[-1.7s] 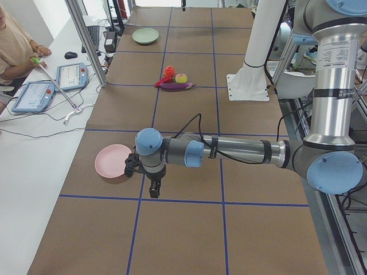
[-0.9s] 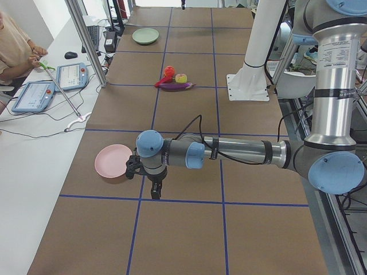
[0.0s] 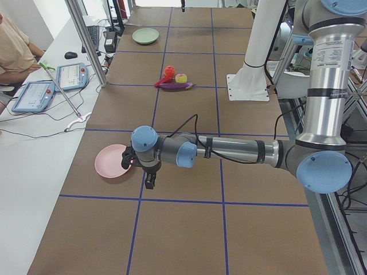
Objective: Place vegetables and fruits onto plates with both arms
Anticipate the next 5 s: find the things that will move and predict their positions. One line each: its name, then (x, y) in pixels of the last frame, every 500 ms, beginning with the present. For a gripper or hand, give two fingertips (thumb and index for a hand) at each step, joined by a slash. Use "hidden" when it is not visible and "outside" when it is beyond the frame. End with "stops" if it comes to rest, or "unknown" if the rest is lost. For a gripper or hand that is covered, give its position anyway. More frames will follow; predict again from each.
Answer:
purple eggplant: (176, 86) (176, 86) (176, 86) (176, 86) (176, 86) (176, 86) (173, 85) (167, 88) (146, 111) (126, 135) (121, 151)
human hand on the left: (39, 65)/(41, 68) (33, 72)/(35, 75) (26, 79)/(29, 82) (22, 84)/(25, 87) stops
robot's left gripper: (152, 183)/(157, 165) (154, 153)/(157, 137) (162, 122)/(163, 108) (169, 101)/(169, 89) (169, 91)/(169, 79) (172, 90)/(173, 80) (172, 90)/(172, 84) (164, 89)/(163, 84) (142, 107)/(142, 102) (119, 139)/(120, 134) (110, 162)/(110, 157)
robot's right gripper: (183, 13)/(183, 10) (183, 16)/(181, 14) (182, 19)/(180, 17) (180, 21)/(179, 19) (180, 23)/(179, 21) (180, 24)/(178, 21) (179, 24)/(177, 22) (176, 25)/(175, 22) (171, 34)/(171, 31) (172, 45)/(173, 42) (171, 56)/(173, 52)

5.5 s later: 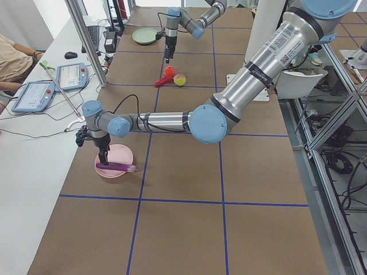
round red fruit: (169, 72) (169, 72) (169, 72) (168, 70) (165, 67) (161, 62) (149, 41) (148, 37) (148, 33) (147, 30) (146, 30)
robot's left gripper: (107, 164)/(108, 151) (106, 163)/(108, 149) (106, 162)/(108, 149) (106, 161)/(108, 148) (107, 149)/(109, 137) (126, 124)/(124, 113) (155, 96)/(150, 85) (167, 84)/(162, 75) (171, 83)/(166, 74) (169, 82)/(164, 74) (166, 84)/(162, 77)
robot's right gripper: (168, 64)/(171, 59) (169, 69)/(173, 64) (168, 71)/(172, 66) (167, 74)/(171, 68) (167, 74)/(171, 69) (159, 65)/(164, 61) (147, 45)/(151, 41) (144, 32)/(148, 27) (144, 30)/(149, 24) stops

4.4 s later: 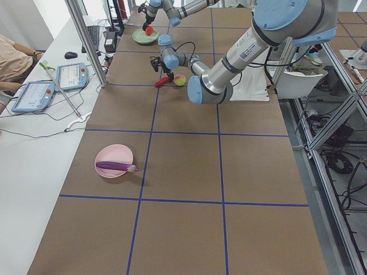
red chili pepper: (164, 81) (161, 78) (159, 75) (146, 80) (127, 100) (115, 124) (115, 142) (114, 157) stops
robot's left gripper: (170, 82)/(165, 73) (167, 84)/(162, 76) (162, 79)/(160, 76) (148, 77)/(147, 73) (128, 103)/(128, 99) (113, 128)/(113, 123) (110, 150)/(111, 145) (111, 158)/(115, 146) (117, 148)/(120, 135) (124, 146)/(127, 133) (137, 144)/(139, 130)
robot's right gripper: (144, 31)/(149, 24) (145, 32)/(150, 26) (150, 32)/(154, 27) (159, 42)/(164, 38) (173, 60)/(179, 57) (180, 71)/(186, 68) (181, 73)/(187, 69) (179, 75)/(186, 72) (176, 77)/(184, 74) (175, 78)/(183, 75) (175, 80)/(183, 77)

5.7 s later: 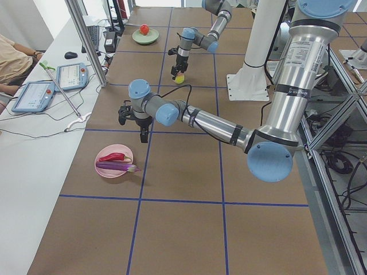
yellow-pink peach: (178, 77) (161, 54) (150, 36) (148, 30) (150, 33) stops
robot's left gripper: (145, 142)/(147, 127) (145, 141)/(147, 127) (145, 141)/(146, 126) (145, 140)/(146, 125) (144, 140)/(146, 125) (141, 144)/(144, 129) (139, 154)/(144, 138) (142, 174)/(149, 156) (151, 185)/(157, 167) (156, 188)/(160, 169) (157, 190)/(160, 170)
robot's right gripper: (173, 79)/(179, 77) (156, 56)/(162, 53) (145, 35)/(149, 31) (145, 33)/(151, 27) (148, 35)/(153, 30) (154, 27)/(159, 23) (162, 18)/(164, 15) (173, 15)/(173, 11) (177, 13)/(176, 9) (178, 7)/(177, 3) (181, 2)/outside

